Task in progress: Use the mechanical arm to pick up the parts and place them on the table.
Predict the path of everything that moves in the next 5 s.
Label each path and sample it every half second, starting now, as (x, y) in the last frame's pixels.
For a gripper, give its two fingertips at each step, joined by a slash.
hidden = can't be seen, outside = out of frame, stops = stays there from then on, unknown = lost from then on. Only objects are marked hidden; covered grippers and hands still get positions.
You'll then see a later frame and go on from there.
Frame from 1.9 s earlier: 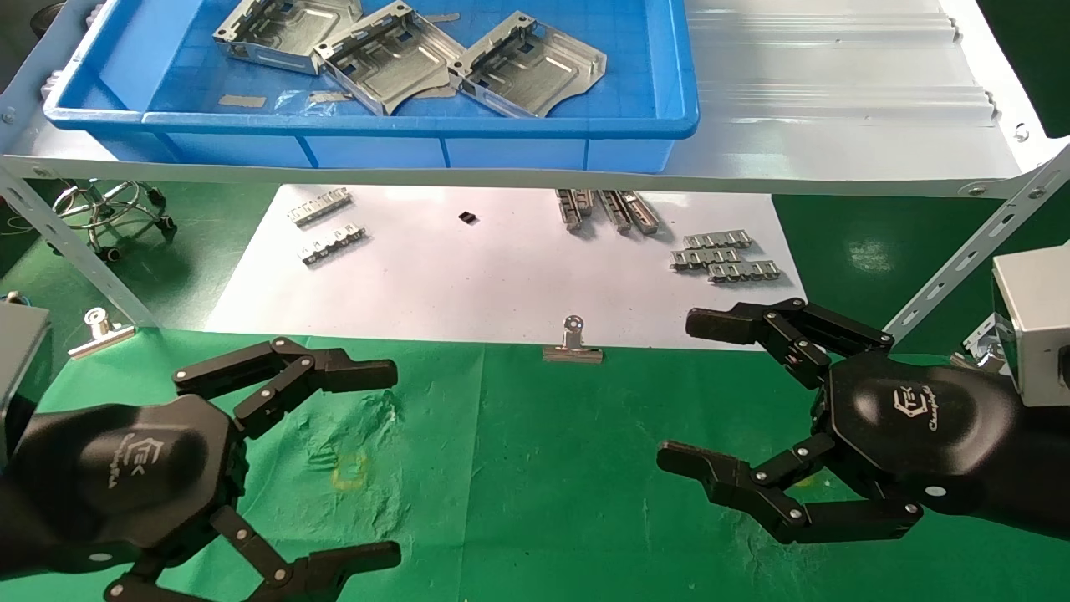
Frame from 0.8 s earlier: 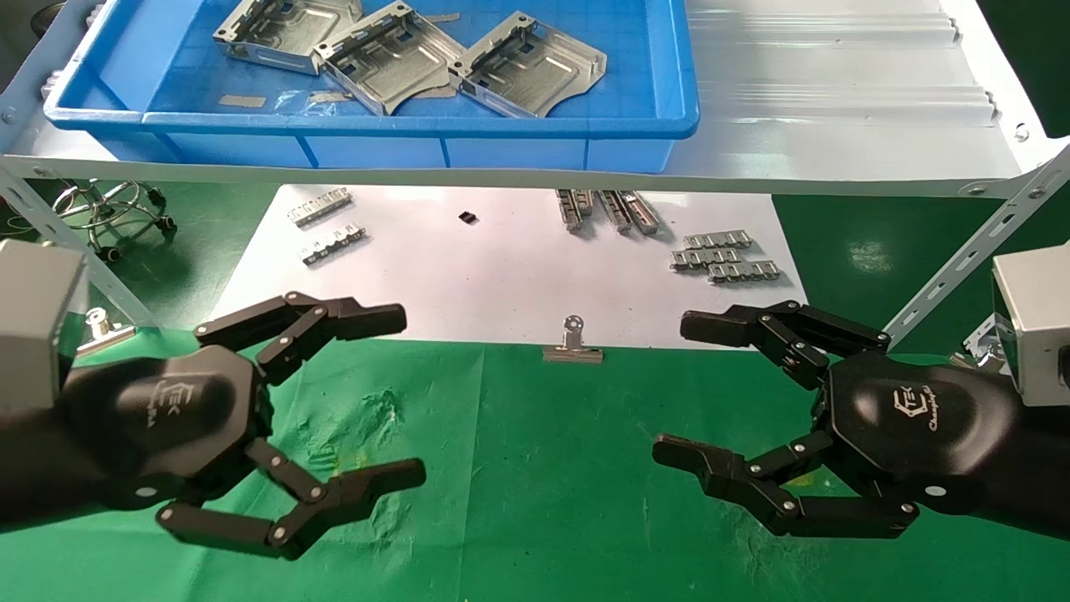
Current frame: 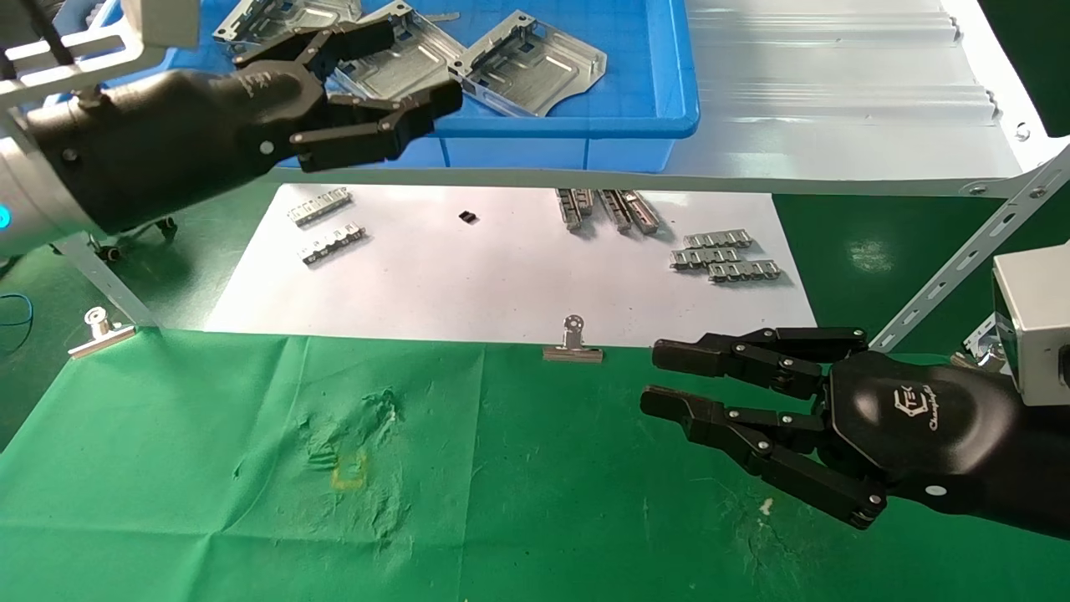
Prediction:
stamped metal bracket: (391, 59) (391, 59) (391, 59) (391, 59) (394, 56) (392, 54) (390, 43) (390, 16) hidden (338, 33) (309, 113)
left gripper: (391, 32)/(460, 95) (359, 0)/(428, 50) (347, 0)/(387, 29) (354, 21)/(388, 38) (367, 33)/(384, 53) (367, 32)/(376, 53) (365, 30)/(372, 48) (370, 9)/(374, 21) outside (346, 15)/(348, 33) (332, 94)/(331, 116)

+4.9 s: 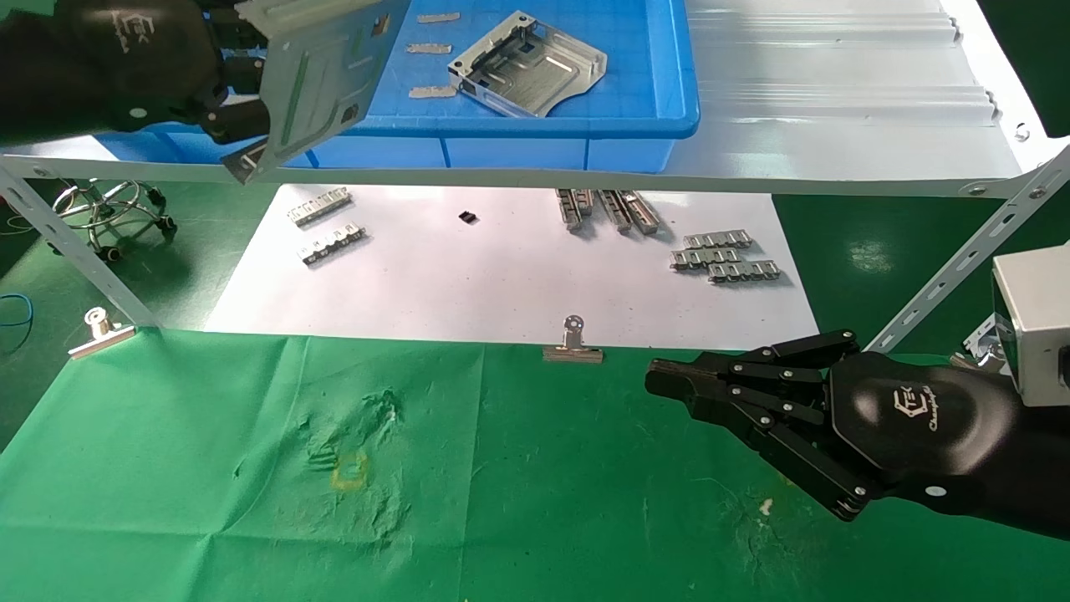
stamped metal bracket: (314, 75) (288, 264) (304, 366) (318, 450) (320, 459) (318, 458) (325, 455) (331, 461) stops
left gripper: (328, 65)/(329, 87) (348, 207)/(339, 231) (361, 316)/(353, 336) (370, 406)/(363, 422) (364, 417)/(358, 430) (358, 417)/(353, 431) (361, 412)/(356, 425) (361, 409)/(360, 430) (359, 377)/(369, 422) (358, 315)/(380, 393) (356, 253)/(391, 365)

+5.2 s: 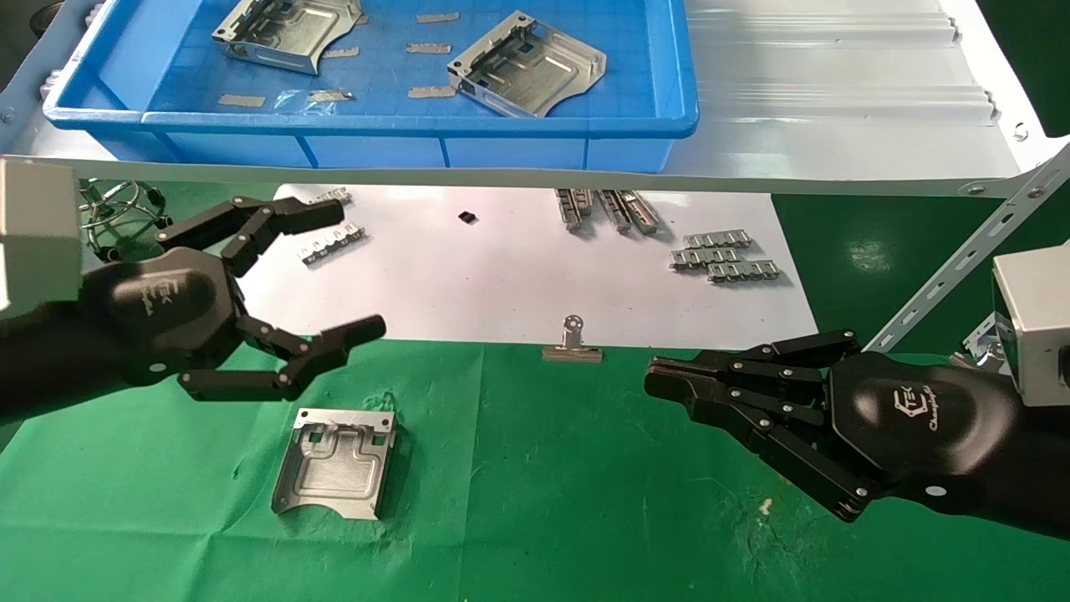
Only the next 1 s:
left gripper: (343, 209)/(385, 324) (349, 216)/(386, 341) (373, 266)/(400, 406)
right gripper: (649, 366)/(645, 385) (655, 350)/(640, 405) (675, 329)/(649, 438)

